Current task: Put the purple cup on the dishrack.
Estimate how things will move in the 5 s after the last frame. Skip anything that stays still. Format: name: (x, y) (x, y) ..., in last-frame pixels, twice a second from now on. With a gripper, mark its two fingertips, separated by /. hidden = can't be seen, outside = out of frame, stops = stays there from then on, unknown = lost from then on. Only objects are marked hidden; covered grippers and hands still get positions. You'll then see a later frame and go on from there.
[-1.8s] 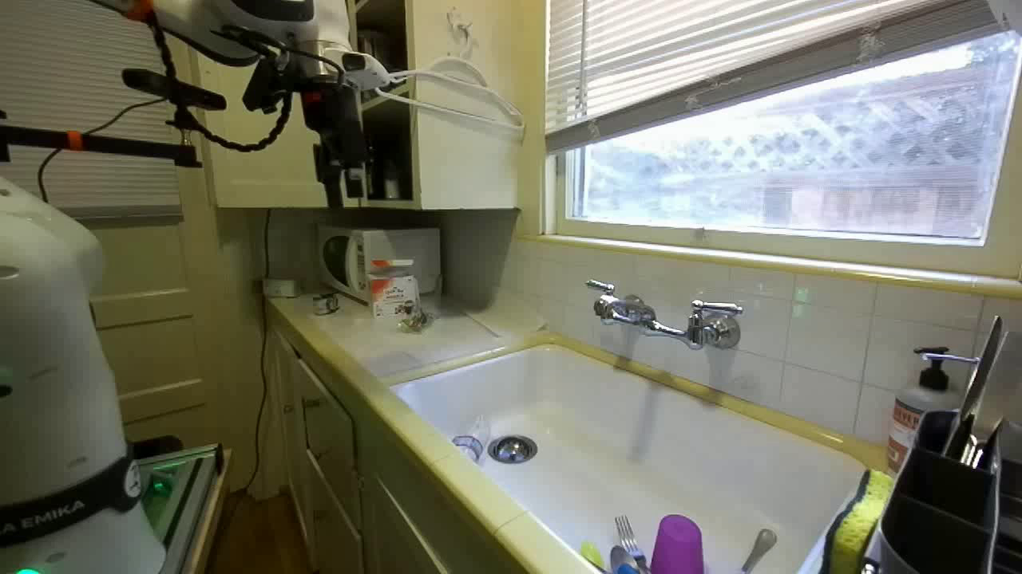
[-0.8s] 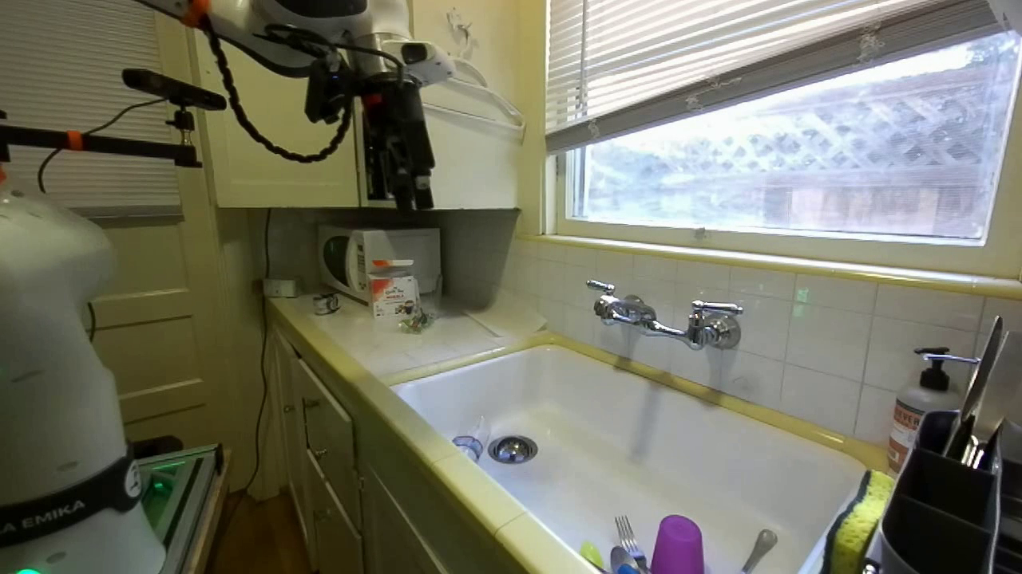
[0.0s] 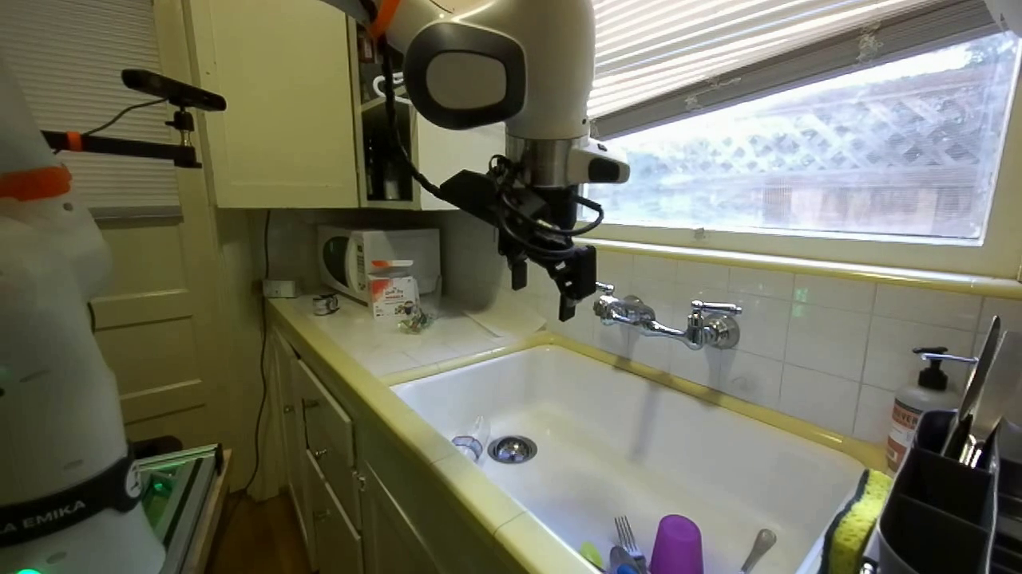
gripper: (563, 318)/(519, 291) (571, 316)/(527, 289) (666, 371)/(617, 343) (701, 450)/(656, 420) (697, 483)/(657, 451) (700, 505)/(646, 483) (689, 526)/(634, 498) (698, 522)/(643, 494) (724, 543)/(667, 508) (707, 538)/(654, 505) (702, 565)/(650, 530)

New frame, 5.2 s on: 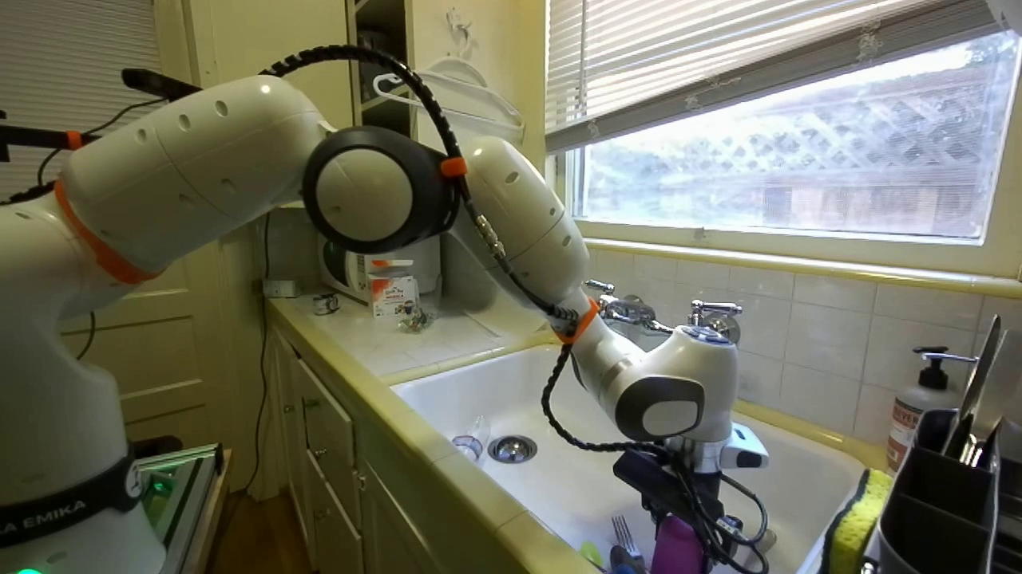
purple cup: (679, 552) (691, 541) (717, 476) (737, 399) (763, 371) hidden hidden hidden hidden hidden hidden
gripper: (703, 571)/(660, 541) (715, 562)/(672, 532) (742, 491)/(694, 467) (767, 401)/(720, 380) (798, 375)/(746, 347) (991, 353)/(915, 308) outside outside outside outside outside

